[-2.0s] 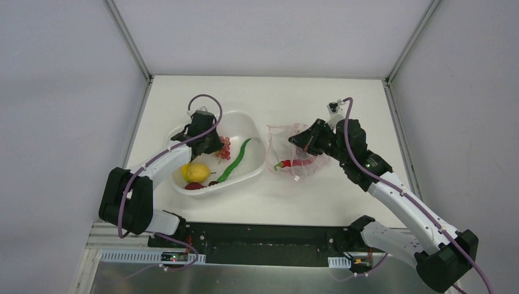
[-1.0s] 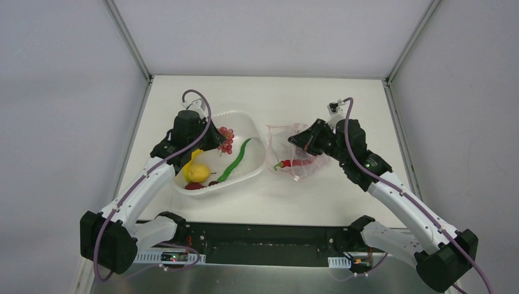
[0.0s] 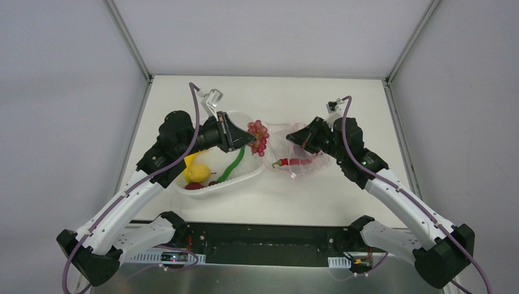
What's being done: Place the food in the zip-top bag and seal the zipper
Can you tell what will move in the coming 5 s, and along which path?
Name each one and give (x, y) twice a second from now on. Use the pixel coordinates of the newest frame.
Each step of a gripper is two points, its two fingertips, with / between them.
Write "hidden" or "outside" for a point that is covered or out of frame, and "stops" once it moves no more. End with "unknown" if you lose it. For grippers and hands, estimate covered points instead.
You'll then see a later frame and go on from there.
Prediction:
red grape bunch: (258, 138) (282, 150) (278, 144) (281, 148) (290, 155) (296, 160) (298, 163) stops
red chili pepper: (292, 162) (292, 162) (292, 162) (286, 163) (283, 162) (285, 162) (284, 165) stops
robot's left gripper: (255, 136)/(256, 136) (279, 146)/(279, 147) (276, 142)/(277, 142) (278, 142)/(278, 142) (279, 137)/(290, 140) (260, 132)/(275, 138) (204, 141)/(229, 141) (184, 156)/(208, 152) (187, 160)/(208, 156) (200, 152)/(211, 149) (194, 143)/(213, 137)

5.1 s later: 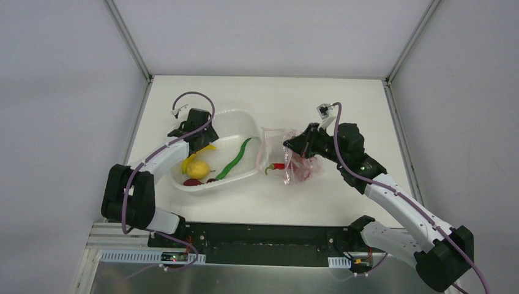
robot's left gripper: (194, 147)/(210, 138) (199, 153)/(210, 142) (206, 149)/(207, 148) (206, 143)/(206, 143) (198, 149)/(211, 143) (197, 153)/(211, 143) (200, 155)/(210, 144) (208, 149)/(209, 148) (216, 153)/(216, 153) (223, 157)/(228, 155) (205, 151)/(220, 142)

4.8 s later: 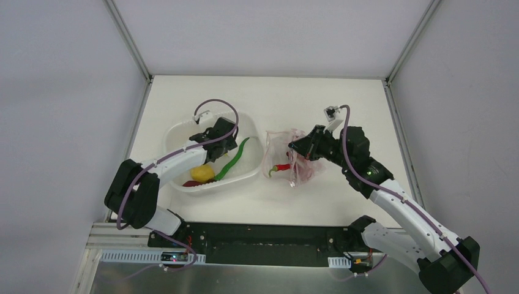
yellow banana: hidden (205, 149) (205, 151) (212, 146) (233, 130) (254, 147) (270, 176) (279, 170) (281, 160) (285, 158) (292, 158)
robot's left gripper: (210, 152)/(227, 144) (212, 149)/(220, 143) (218, 151)/(218, 151) (221, 144)/(221, 144) (235, 135)/(235, 135) (251, 163)/(251, 163) (258, 195)/(258, 196) (269, 186)/(269, 187) (273, 168)/(273, 169) (281, 161)/(283, 163) (279, 148)/(288, 156)

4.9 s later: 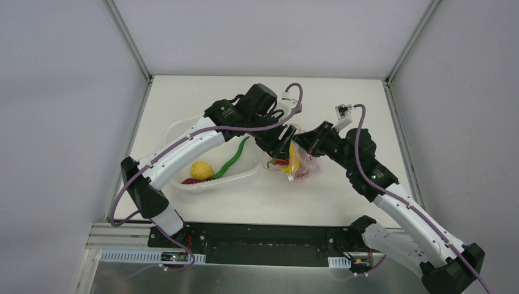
dark red sweet potato: (191, 181) (191, 181) (191, 181) (205, 181) (227, 183) (231, 183) (230, 186) (224, 193) (222, 189) (222, 182) (222, 181)
long green chili pepper: (232, 160) (232, 160) (232, 160) (233, 156) (235, 148) (236, 149) (236, 154) (236, 162) (232, 157) (229, 140) (230, 142)
yellow pear: (201, 171) (201, 171) (201, 171) (208, 170) (223, 173) (227, 173) (223, 176) (211, 181) (208, 176) (210, 169) (210, 168)
small dark plum: (209, 179) (209, 179) (209, 179) (220, 175) (239, 172) (243, 172) (243, 176) (241, 185) (241, 181) (242, 173) (242, 172)
white plastic tub: (214, 149) (214, 149) (214, 149) (217, 149) (222, 148) (224, 148) (225, 151) (225, 154) (226, 151) (227, 145) (228, 145)
robot's left gripper: (280, 150)/(289, 158) (239, 143)/(254, 151) (217, 167)/(234, 174) (243, 169)/(250, 172) (252, 140)/(266, 140) (223, 153)/(238, 152) (234, 165)/(248, 167) (232, 177)/(245, 180) (234, 179)/(234, 179) (233, 157)/(233, 157) (229, 152)/(230, 152)
robot's right gripper: (292, 136)/(292, 136) (299, 131)/(299, 131) (299, 131)/(299, 131) (302, 132)/(302, 132) (311, 133)/(311, 133) (307, 136)/(307, 136) stops

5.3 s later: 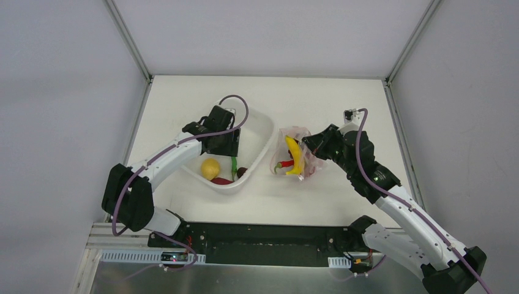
dark red sweet potato: (222, 181) (222, 181) (222, 180) (226, 175) (231, 165) (230, 147) (227, 132) (244, 129) (257, 130) (267, 136) (275, 142)
yellow pear: (210, 168) (209, 168) (207, 166) (204, 162) (203, 160) (203, 160) (203, 160) (203, 160) (203, 160) hidden hidden
small dark plum: (242, 172) (242, 172) (242, 172) (244, 167) (247, 163) stops
clear pink zip-top bag: (298, 153) (299, 153) (299, 153) (299, 153) (299, 153) (299, 153) (297, 153) (293, 152) stops
red chili pepper: (289, 164) (290, 164) (290, 164) (290, 164) (290, 164) (290, 164) (289, 164) (284, 162) (278, 160) stops
robot's left gripper: (223, 153)/(236, 154) (216, 166)/(228, 174) (220, 176)/(227, 186) (220, 179)/(227, 186) (228, 158)/(235, 165) (222, 148)/(231, 153) (219, 137)/(231, 140) (243, 128)/(251, 129) (258, 132)/(265, 133) (270, 140)/(279, 142) (270, 143)/(280, 145)
robot's right gripper: (304, 138)/(304, 138) (303, 138)/(303, 138) (305, 138)/(305, 138) (305, 138)/(305, 138) (305, 138)/(305, 138) (305, 138)/(305, 138) (299, 141)/(299, 141) (292, 136)/(292, 136) (284, 133)/(284, 133) stops

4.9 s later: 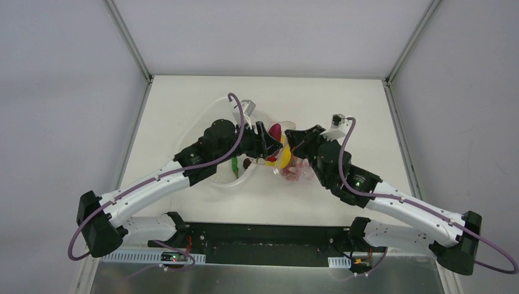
dark red sweet potato: (274, 141) (276, 146) (278, 149) (276, 148) (275, 147) (279, 150) (283, 152) stops
long green chili pepper: (234, 156) (234, 156) (234, 156) (234, 156) (234, 156) (234, 156) (234, 156) (235, 155) (238, 152) (237, 140) (235, 128)
robot's left gripper: (271, 142)/(281, 144) (273, 145)/(283, 148) (270, 145)/(285, 150) (269, 146)/(280, 150) (264, 139)/(282, 144) (248, 138)/(270, 148) (217, 157)/(238, 161) (236, 166)/(253, 168) (241, 167)/(246, 167) (240, 159)/(240, 159) (232, 145)/(233, 145)
robot's right gripper: (287, 130)/(287, 130) (289, 129)/(289, 129) (289, 130)/(289, 130) (290, 129)/(290, 129) (290, 129)/(290, 129) (300, 130)/(300, 130) (302, 135)/(302, 135) stops

